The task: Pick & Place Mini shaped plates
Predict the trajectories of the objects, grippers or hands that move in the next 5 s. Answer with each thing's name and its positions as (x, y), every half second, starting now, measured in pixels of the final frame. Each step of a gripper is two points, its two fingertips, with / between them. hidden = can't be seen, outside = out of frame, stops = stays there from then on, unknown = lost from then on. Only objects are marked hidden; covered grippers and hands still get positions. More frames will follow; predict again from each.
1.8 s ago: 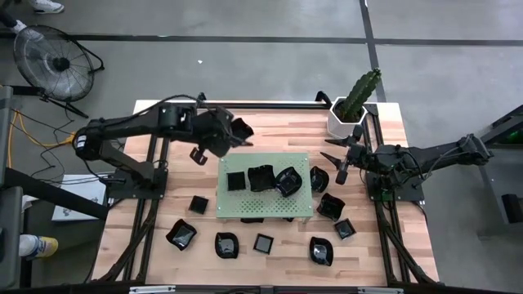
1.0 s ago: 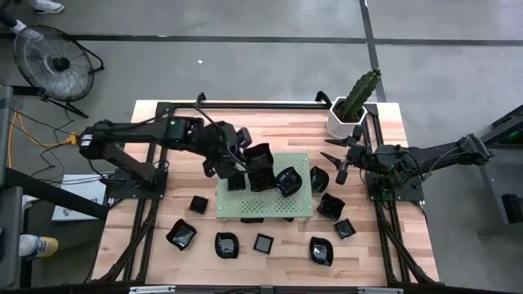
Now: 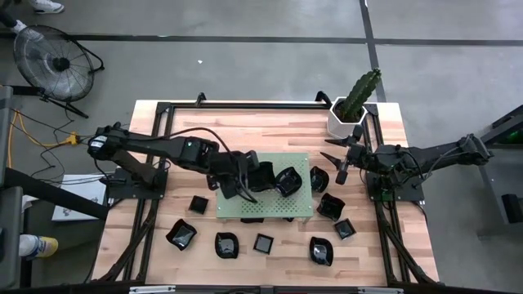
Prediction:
robot's left gripper: (249, 174)/(249, 174) (251, 176)/(251, 176) (251, 174)/(251, 174) (249, 174)/(249, 174) (250, 176)/(249, 176) (250, 175)/(249, 176) (252, 169)/(247, 172) (245, 161)/(240, 166) (219, 159)/(215, 165) (211, 156)/(208, 163) (199, 170)/(198, 177)

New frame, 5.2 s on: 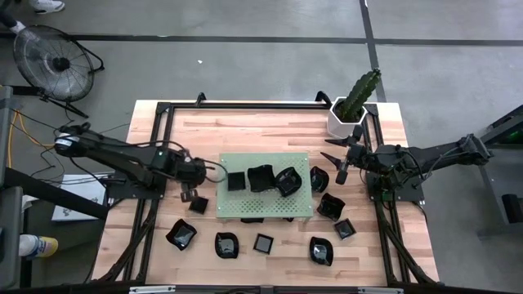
small black square plate: (199, 205) (199, 205) (199, 205) (199, 205) (199, 205) (199, 205) (199, 205) (198, 205) (197, 203) (192, 194) (193, 181)
robot's left gripper: (196, 175)/(198, 182) (191, 187)/(194, 192) (189, 197)/(194, 201) (189, 197)/(194, 201) (190, 198)/(195, 202) (190, 198)/(195, 202) (190, 200)/(195, 204) (192, 202)/(193, 202) (191, 199)/(191, 199) (188, 189)/(188, 190) (188, 176)/(188, 177)

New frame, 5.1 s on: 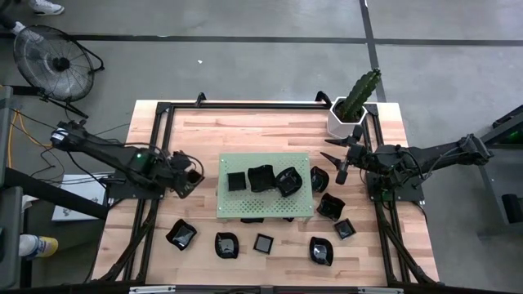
small black square plate: (194, 179) (210, 171) (212, 167) (227, 171) (235, 176) (232, 175) (230, 173) (232, 174) (237, 176) stops
robot's left gripper: (189, 173)/(189, 173) (205, 166)/(205, 166) (207, 164)/(207, 164) (222, 170)/(222, 170) (229, 174)/(229, 174) (228, 172)/(228, 172) (224, 165)/(224, 165) (228, 167)/(228, 167) (232, 175)/(232, 175) (232, 179)/(232, 179) (231, 181)/(231, 181)

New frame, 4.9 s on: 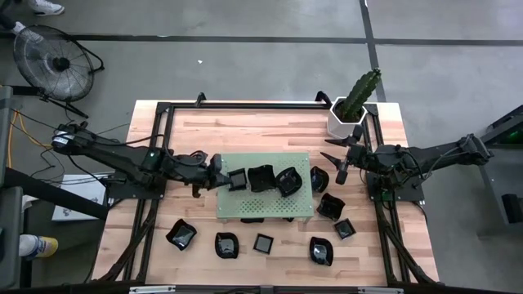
robot's left gripper: (231, 180)/(231, 180) (228, 184)/(228, 184) (229, 184)/(229, 184) (228, 181)/(230, 180) (229, 181)/(232, 179) (229, 180)/(232, 178) (226, 181)/(229, 179) (220, 184)/(222, 182) (206, 203)/(210, 202) (184, 216)/(188, 217) (190, 208)/(192, 211)

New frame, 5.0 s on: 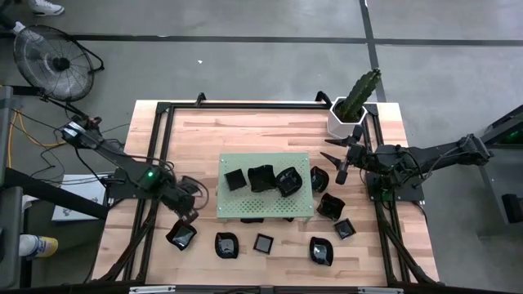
robot's left gripper: (190, 208)/(192, 211) (191, 216)/(190, 220) (179, 227)/(177, 232) (173, 224)/(170, 229) (172, 219)/(172, 224) (175, 218)/(178, 227) (172, 220)/(176, 230) (175, 225)/(178, 231) (177, 228)/(177, 228) (178, 229)/(178, 229) (186, 223)/(186, 223)

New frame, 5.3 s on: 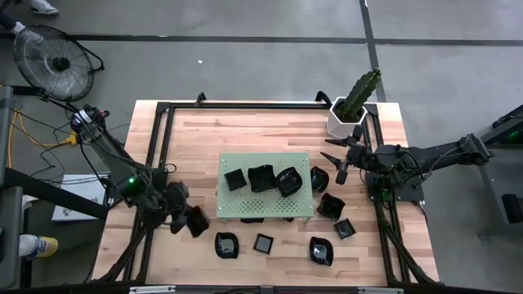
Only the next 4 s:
black wavy square dish: (195, 221) (205, 206) (215, 167) (234, 138) (250, 122) (247, 119) (252, 125) (257, 131) (260, 130)
robot's left gripper: (196, 212)/(196, 212) (204, 195)/(204, 195) (208, 159)/(208, 159) (226, 131)/(226, 131) (240, 118)/(240, 118) (240, 117)/(240, 117) (240, 127)/(240, 127) (249, 135)/(249, 135) (248, 127)/(248, 127)

